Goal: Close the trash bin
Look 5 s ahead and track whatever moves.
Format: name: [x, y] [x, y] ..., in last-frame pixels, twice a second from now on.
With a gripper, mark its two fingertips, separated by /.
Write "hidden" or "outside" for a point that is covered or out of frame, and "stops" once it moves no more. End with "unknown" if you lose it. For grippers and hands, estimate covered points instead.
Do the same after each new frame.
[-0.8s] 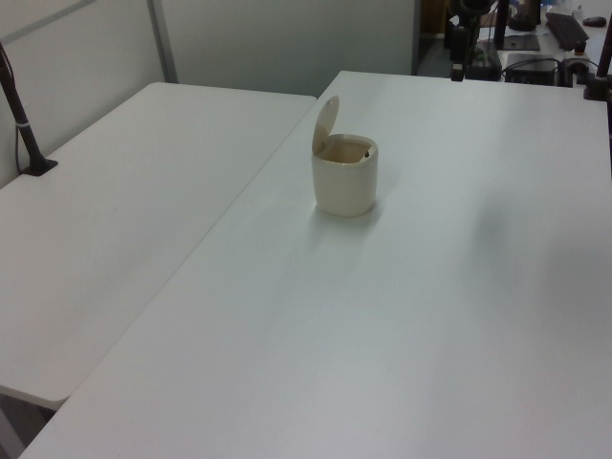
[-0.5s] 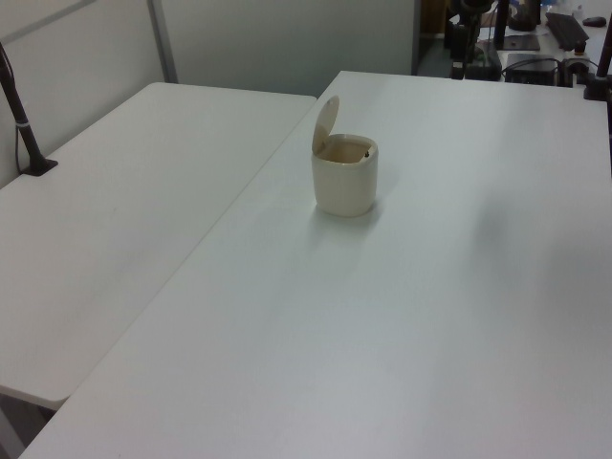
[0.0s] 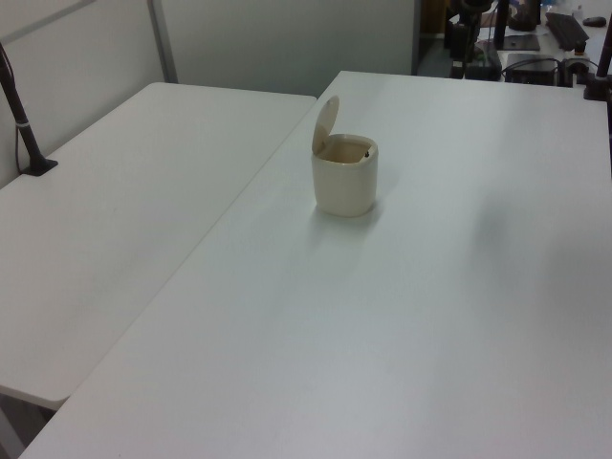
gripper: [467, 63]/[458, 78] [466, 64]/[457, 79] [450, 81]/[447, 86] [381, 71]/[380, 72] [325, 71]/[324, 72] [312, 85]/[311, 86] [336, 106]/[335, 107] [360, 122]/[360, 122] [371, 147]/[371, 147] stops

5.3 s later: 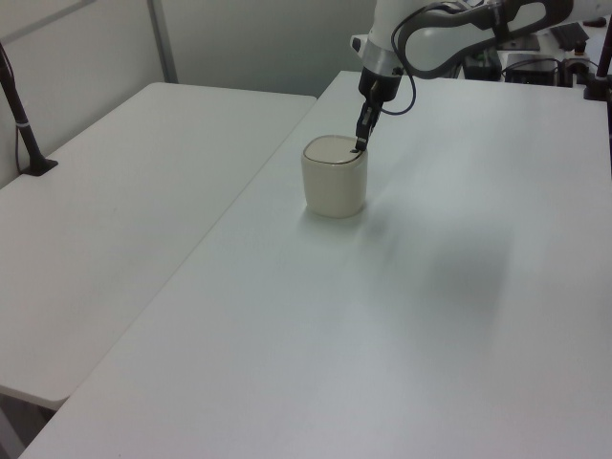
gripper: [360, 148]/[360, 149] [360, 149]/[360, 150] [360, 149]/[359, 150] [359, 149]/[359, 150] [359, 150]/[359, 151] [358, 150]/[358, 151] [364, 148]/[363, 151] [407, 106]/[397, 123] [439, 86]/[426, 107] [459, 75]/[445, 94] [469, 76]/[455, 89]

